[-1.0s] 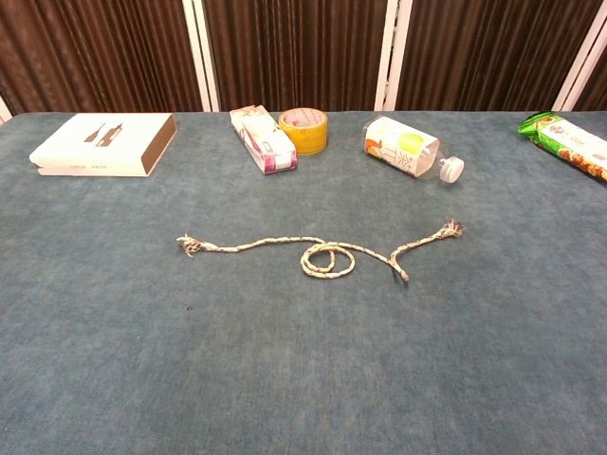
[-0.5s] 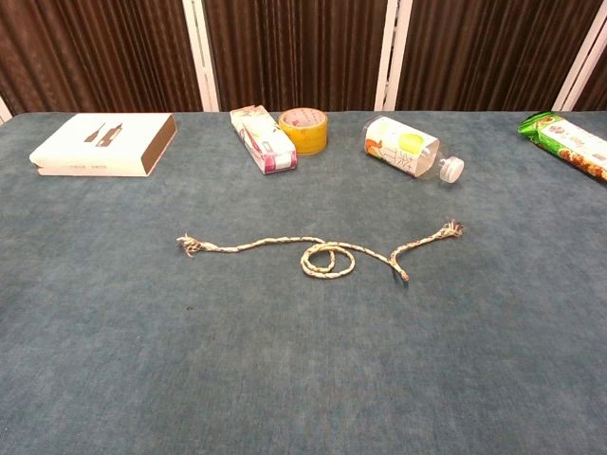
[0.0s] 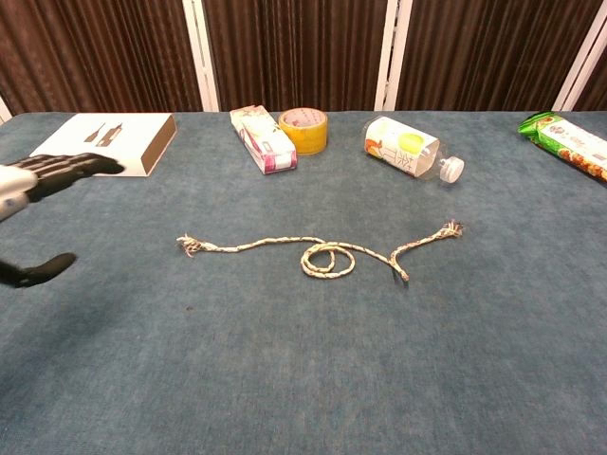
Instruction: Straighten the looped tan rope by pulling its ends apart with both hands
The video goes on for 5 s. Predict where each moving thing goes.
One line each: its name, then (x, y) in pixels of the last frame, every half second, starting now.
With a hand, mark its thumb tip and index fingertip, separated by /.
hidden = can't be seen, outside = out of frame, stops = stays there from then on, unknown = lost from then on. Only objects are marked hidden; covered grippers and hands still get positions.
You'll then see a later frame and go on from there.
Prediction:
left robot hand: (73, 257)/(121, 169) (170, 257)/(208, 197) (189, 250)/(210, 225) (202, 251)/(212, 242) (201, 251)/(207, 244) (196, 248)/(200, 242) (184, 240)/(187, 233) (173, 234)/(176, 228) (167, 231)/(171, 224) (162, 230)/(165, 224) (160, 229)/(163, 224)
right robot hand: outside outside outside outside outside outside (584, 219)/(549, 187) (488, 221)/(462, 198) (452, 238)/(433, 221) (449, 238)/(441, 230) (448, 236)/(443, 229)

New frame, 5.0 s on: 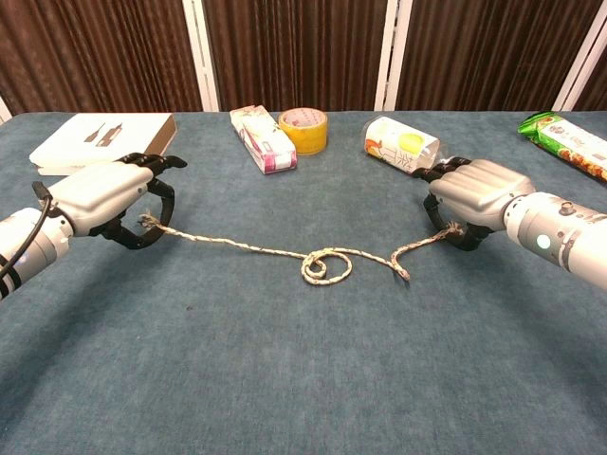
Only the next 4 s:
tan braided rope: (312, 250) (308, 248) (312, 220) (326, 220) (337, 231) (341, 238) (345, 249) (349, 255) (349, 255)
left robot hand: (160, 229)/(163, 224) (150, 224)/(154, 217) (101, 209)/(104, 202) (74, 219)/(78, 212) (63, 227)/(67, 221) (64, 236)/(68, 230) (71, 246)/(76, 240) (76, 251)/(102, 227) (33, 230)/(71, 158)
right robot hand: (448, 236)/(443, 229) (452, 225)/(447, 219) (532, 183)/(526, 177) outside outside outside outside outside outside

